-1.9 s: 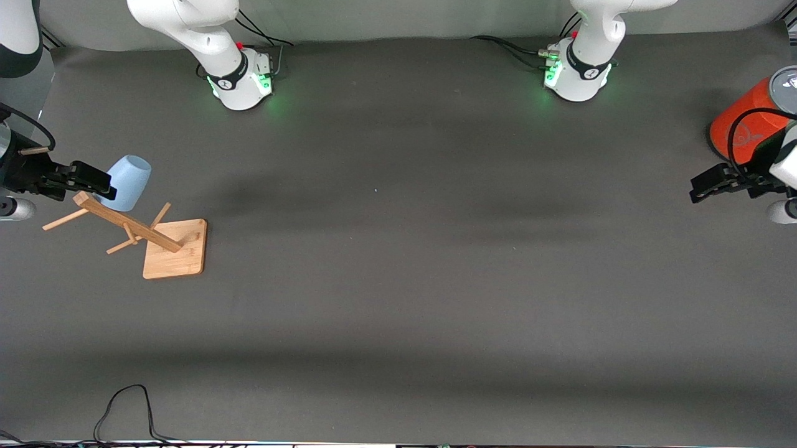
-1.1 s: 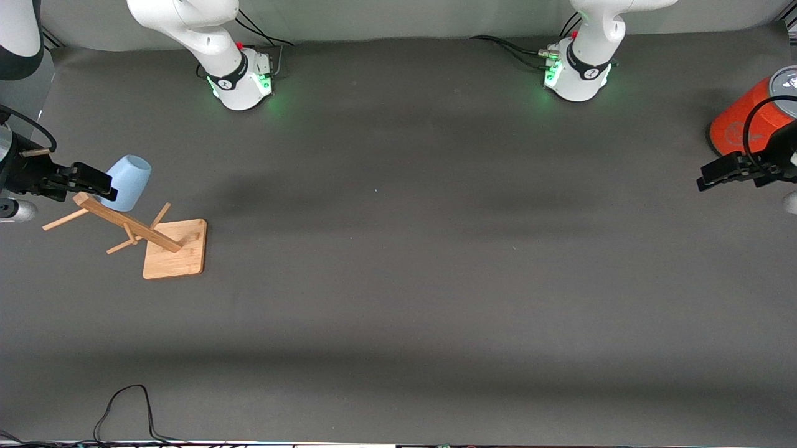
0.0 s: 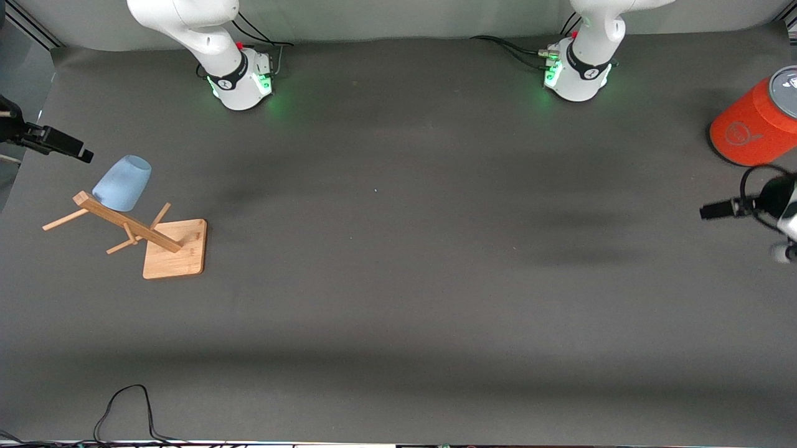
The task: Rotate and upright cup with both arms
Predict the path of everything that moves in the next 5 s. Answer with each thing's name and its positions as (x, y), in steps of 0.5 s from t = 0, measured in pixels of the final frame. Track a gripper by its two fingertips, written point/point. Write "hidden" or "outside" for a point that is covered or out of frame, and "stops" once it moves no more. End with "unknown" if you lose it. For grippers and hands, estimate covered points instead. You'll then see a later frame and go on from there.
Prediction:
light blue cup: (123, 183) (123, 183) (123, 183) (123, 183) (124, 182) (124, 181) (131, 171) (156, 151) (222, 134) (328, 144) (417, 175)
robot's left gripper: (703, 214)/(750, 208) (703, 243)/(749, 237) (693, 246)/(740, 241) (688, 244)/(734, 241) (689, 244)/(736, 241) (691, 245)/(737, 241) (692, 245)/(739, 241) (697, 248)/(744, 244) (699, 251)/(747, 247) (695, 252)/(743, 248) (690, 249)/(736, 245)
robot's right gripper: (52, 151)/(90, 159) (66, 147)/(90, 172) (82, 167)/(103, 192) (107, 176)/(127, 199) (116, 179)/(132, 199) (115, 179)/(132, 199) (123, 171)/(139, 191) (139, 146)/(155, 169) (211, 126)/(225, 152) (325, 135)/(334, 165) (405, 163)/(410, 193)

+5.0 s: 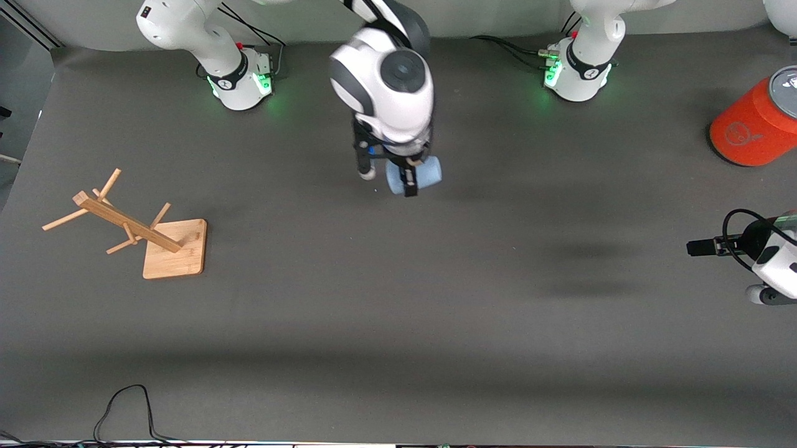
light blue cup: (415, 174) (445, 190) (451, 194) (453, 196) (453, 199) (453, 203) (453, 201) (453, 198) hidden hidden (453, 181)
robot's left gripper: (690, 249)/(736, 245) (689, 249)/(735, 245) (686, 252)/(731, 248) (681, 251)/(725, 247) (679, 252)/(722, 248) (676, 254)/(719, 250) (663, 254)/(706, 251) (590, 235)/(636, 229) (481, 204)/(521, 196) (445, 216)/(475, 216) (438, 204)/(462, 208)
robot's right gripper: (401, 161)/(407, 190) (436, 180)/(439, 205) (441, 185)/(443, 209) (444, 185)/(446, 210) (445, 186)/(447, 214) (445, 171)/(446, 201) (396, 143)/(404, 180) (282, 136)/(306, 176) (145, 149)/(181, 179) (76, 175)/(118, 187) (64, 191)/(109, 194)

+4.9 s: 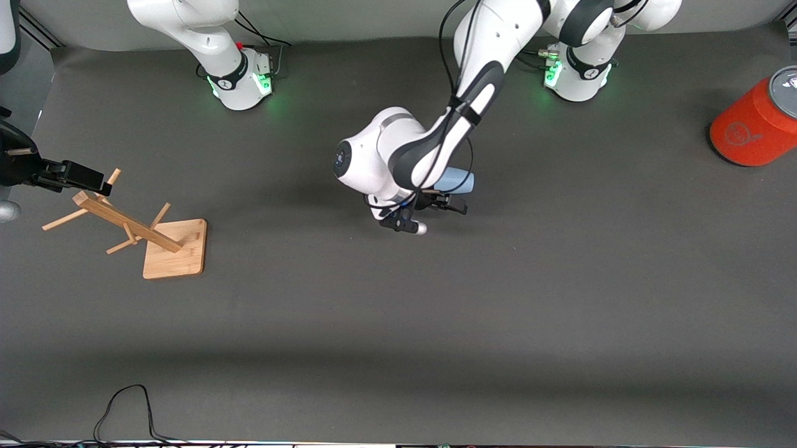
light blue cup: (453, 180) (453, 181) (453, 181) (455, 183) (460, 187) (465, 191) (468, 193) hidden (470, 275) (464, 280) (456, 266)
robot's left gripper: (439, 207)/(465, 211) (432, 196)/(455, 203) (424, 179)/(444, 187) (432, 176)/(450, 184) (443, 180)/(448, 182) (453, 188)/(455, 188) (487, 205)/(490, 205) (482, 243)/(485, 242) (482, 272)/(485, 272) (476, 279)/(478, 278) (466, 264)/(469, 264)

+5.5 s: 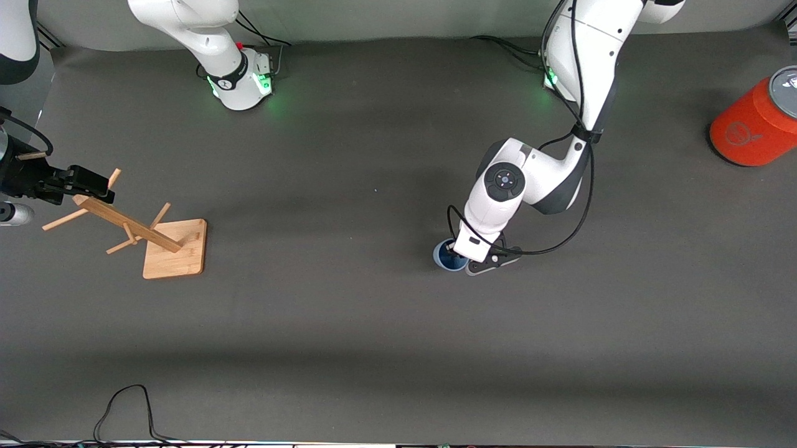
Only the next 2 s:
robot's left gripper: (459, 255)/(465, 253) (456, 252)/(486, 241) (514, 250)/(551, 237) (641, 217)/(686, 204) (656, 202)/(704, 191)

